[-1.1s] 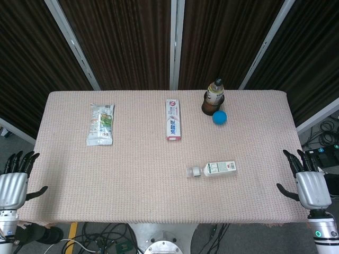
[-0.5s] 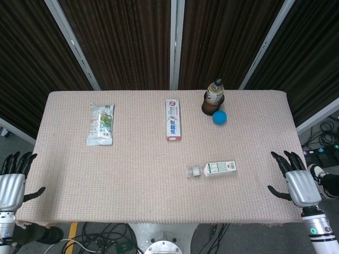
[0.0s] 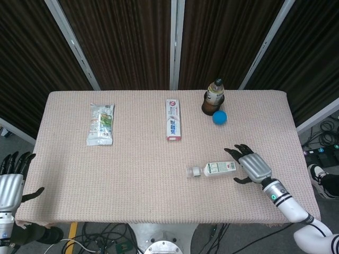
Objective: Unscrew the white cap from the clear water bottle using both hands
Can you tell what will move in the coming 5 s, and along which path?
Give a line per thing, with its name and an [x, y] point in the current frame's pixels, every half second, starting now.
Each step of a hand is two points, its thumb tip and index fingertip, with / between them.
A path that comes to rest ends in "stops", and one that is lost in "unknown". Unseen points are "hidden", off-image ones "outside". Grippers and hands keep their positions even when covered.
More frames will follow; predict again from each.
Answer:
clear water bottle: [213, 169] [213, 169] [197, 164] [173, 159] [163, 160] [157, 163] stops
white bottle cap: [189, 173] [189, 172] [171, 165] [146, 159] [135, 159] [129, 162] stops
left hand: [44, 188]/[35, 154] [46, 186]/[38, 152] [65, 179]/[62, 145] [99, 173]/[102, 139] [119, 172]/[125, 138] [128, 169]/[133, 134] stops
right hand: [234, 179]/[224, 149] [223, 177]/[214, 157] [204, 171]/[197, 155] [179, 168]/[174, 151] [169, 168]/[164, 151] [164, 171]/[158, 153] stops

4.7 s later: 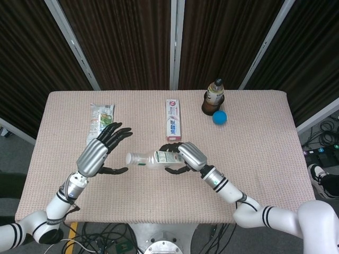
clear water bottle: [158, 159] [156, 163] [157, 160] [156, 162] [158, 160] [158, 160] [159, 160] [160, 160] [160, 160] [170, 158] [183, 156]
white bottle cap: [130, 158] [127, 162] [129, 160] [128, 162] [130, 160] [130, 160] [130, 160] [131, 159] [131, 159] [124, 157] [115, 161]
left hand: [128, 169]/[132, 133] [130, 169]/[134, 133] [128, 168]/[132, 133] [129, 168]/[133, 132] [128, 171]/[133, 145] [128, 170]/[133, 150] [129, 168]/[133, 151] [130, 166]/[133, 153] [130, 166]/[133, 153] [123, 164]/[125, 151] [112, 168]/[116, 152]
right hand: [165, 169]/[159, 150] [163, 171]/[157, 154] [165, 170]/[159, 152] [164, 171]/[158, 153] [166, 169]/[160, 152] [166, 170]/[160, 152] [167, 170]/[161, 152] [167, 169]/[162, 151] [168, 169]/[162, 151] [177, 166]/[172, 149] [191, 164]/[185, 148]

